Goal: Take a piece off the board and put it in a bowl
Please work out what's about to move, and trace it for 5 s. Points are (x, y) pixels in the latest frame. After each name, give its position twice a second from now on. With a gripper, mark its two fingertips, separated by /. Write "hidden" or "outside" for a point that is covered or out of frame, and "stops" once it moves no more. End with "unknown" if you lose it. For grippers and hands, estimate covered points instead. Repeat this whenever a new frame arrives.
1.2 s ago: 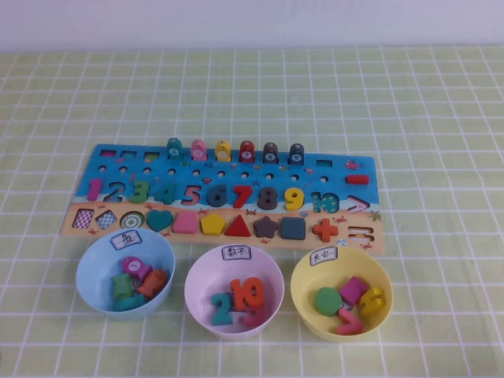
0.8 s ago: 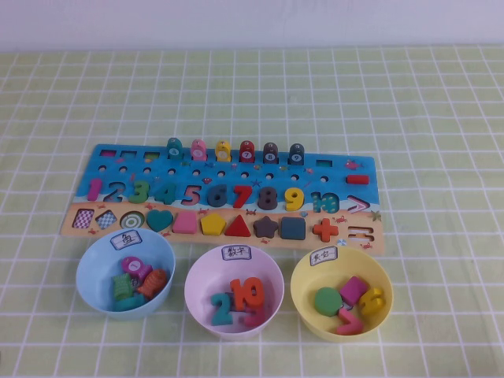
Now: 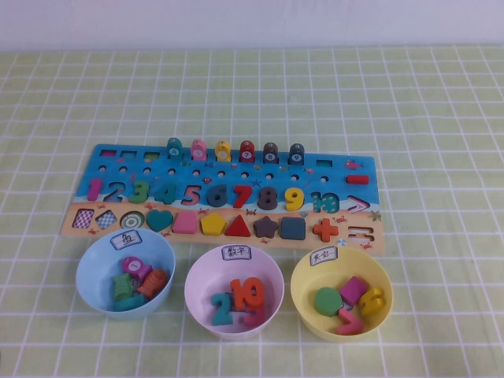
robot's right gripper: outside outside outside outside (421, 165)/(421, 165) (347, 219)/(351, 216) (331, 225)/(358, 210) (312, 223)/(339, 211) (314, 225)/(337, 213) (314, 232)/(337, 219) (314, 232)/(336, 219)

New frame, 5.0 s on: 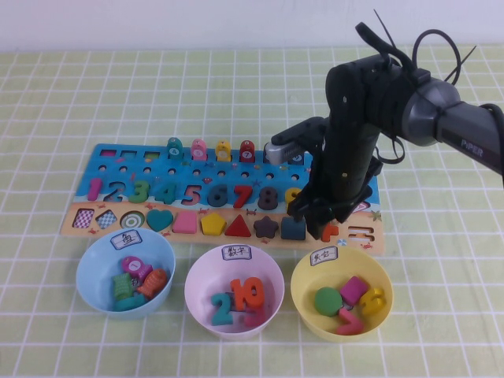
orange plus-shaped piece: (325, 230) (326, 230) (327, 228) (327, 190) (338, 248) (326, 278) (312, 291) stops
robot's right gripper: (314, 232)/(336, 219) (314, 237)/(333, 225) (318, 231)/(331, 221) (315, 185)/(330, 176) (331, 258)/(347, 244) (328, 291)/(342, 277) (327, 254)/(330, 251) (437, 199)/(437, 199) outside outside outside

